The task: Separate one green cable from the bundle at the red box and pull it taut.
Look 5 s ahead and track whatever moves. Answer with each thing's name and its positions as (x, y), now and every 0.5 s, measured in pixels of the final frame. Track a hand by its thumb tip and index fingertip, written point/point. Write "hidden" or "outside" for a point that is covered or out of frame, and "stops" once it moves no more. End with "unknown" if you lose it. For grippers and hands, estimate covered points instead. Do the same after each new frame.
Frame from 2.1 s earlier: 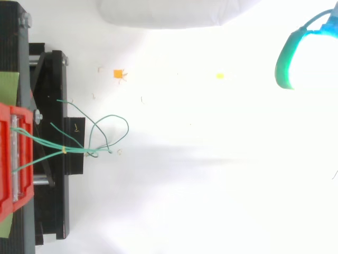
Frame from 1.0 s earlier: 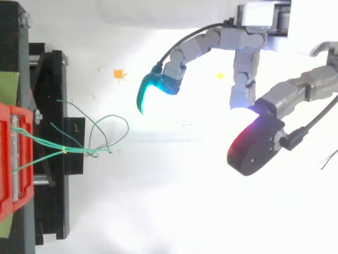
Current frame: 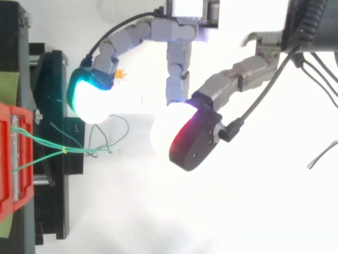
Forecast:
green cable bundle: (71, 140) (71, 140) (71, 140) (71, 140) (71, 140) (71, 140) (71, 140) (72, 141) (73, 142) (72, 141) (82, 149)
yellow tie band: (64, 150) (64, 150) (64, 150) (64, 150) (64, 150) (64, 150) (64, 150) (64, 150) (64, 151) (64, 150) (69, 156)
five-fingered robot hand: (163, 158)/(89, 121) (178, 125)/(100, 102) (172, 111)/(101, 95) (145, 122)/(88, 109) (113, 146)/(69, 133) (108, 164)/(71, 150) (103, 169)/(67, 153) (103, 172)/(66, 155) (104, 178)/(65, 157) (100, 161)/(67, 156) (96, 158)/(83, 167)

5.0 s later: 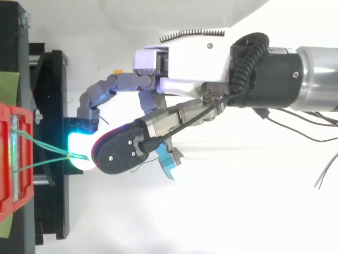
green cable bundle: (82, 149) (83, 149) (85, 149) (85, 149) (86, 151) (86, 154) (89, 158) (100, 170) (100, 167) stops
yellow tie band: (69, 156) (70, 157) (72, 156) (74, 156) (75, 158) (75, 159) (82, 165) (110, 182) (115, 178) (115, 179) (100, 174)
five-fingered robot hand: (96, 158)/(83, 167) (95, 165)/(86, 169) (94, 160)/(91, 169) (90, 148)/(95, 169) (98, 173)/(93, 171) (99, 173)/(94, 175) (106, 180)/(101, 181) (135, 195)/(128, 192) (138, 190)/(132, 187) (140, 196)/(133, 188) (135, 184)/(135, 186)

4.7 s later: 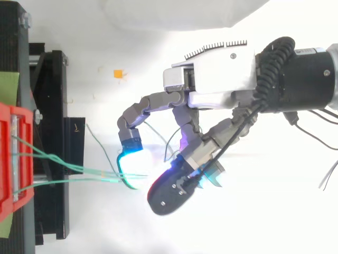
green cable bundle: (100, 165) (99, 165) (98, 165) (97, 165) (95, 165) (93, 165) (93, 165) (93, 165) (94, 166) (93, 166) (76, 155)
yellow tie band: (103, 174) (99, 174) (96, 173) (94, 172) (90, 171) (76, 167) (75, 167) (74, 167) (76, 168) (76, 169) (73, 159)
five-fingered robot hand: (147, 202)/(135, 187) (128, 173)/(135, 185) (139, 188)/(133, 186) (143, 194)/(132, 186) (126, 170)/(130, 188) (123, 188)/(120, 191) (127, 197)/(118, 193) (120, 165)/(119, 193) (119, 163)/(118, 191) (139, 206)/(117, 189) (142, 207)/(124, 187)

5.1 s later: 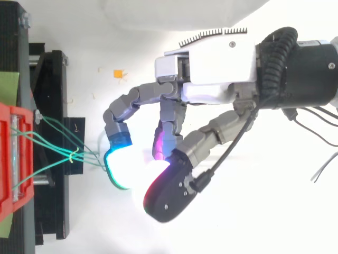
green cable bundle: (70, 152) (72, 141) (72, 139) (73, 140) stops
yellow tie band: (72, 155) (71, 148) (70, 146) (71, 146) (71, 147) (71, 147) (71, 147) (71, 147) (70, 149) stops
five-fingered robot hand: (140, 205)/(127, 187) (136, 201)/(103, 178) (143, 211)/(111, 170) (168, 188)/(130, 140) (171, 171)/(117, 110) (144, 159)/(76, 89) (128, 164)/(67, 96) (124, 186)/(69, 121) (116, 209)/(65, 142) (103, 203)/(62, 152) (89, 191)/(59, 160)

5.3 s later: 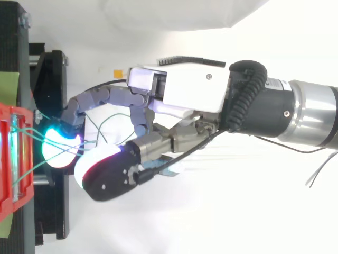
green cable bundle: (73, 142) (73, 138) (73, 133) (73, 128) (73, 123) (72, 119) (72, 117) (70, 115) (69, 113) (68, 112) (67, 111)
yellow tie band: (69, 149) (69, 144) (70, 138) (71, 133) (72, 127) (72, 125) (72, 121) (70, 119) (68, 118) (67, 117) (67, 115)
five-fingered robot hand: (80, 183)/(58, 165) (74, 163)/(65, 164) (69, 146)/(71, 162) (68, 131)/(77, 158) (74, 120)/(81, 152) (74, 144)/(78, 149) (74, 144)/(77, 145) (65, 135)/(70, 141) (59, 111)/(70, 140) (61, 135)/(68, 138) (58, 115)/(71, 135)

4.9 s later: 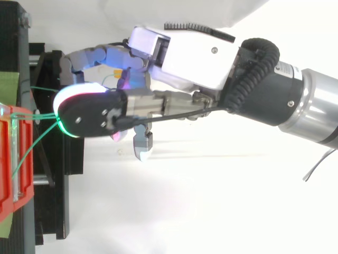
green cable bundle: (68, 111) (67, 108) (67, 105) (67, 108) (68, 118) (69, 125) (71, 126) (72, 124) (70, 121) (66, 117) (64, 115)
yellow tie band: (67, 115) (67, 113) (66, 109) (66, 113) (67, 124) (68, 133) (70, 134) (71, 130) (70, 126) (66, 120) (64, 119)
five-fingered robot hand: (58, 113)/(71, 135) (59, 124)/(70, 133) (61, 127)/(71, 128) (64, 137)/(75, 131) (65, 155)/(75, 143) (66, 170)/(76, 152) (66, 169)/(79, 151) (62, 151)/(79, 147) (59, 147)/(77, 141) (53, 150)/(69, 130) (48, 149)/(66, 127)

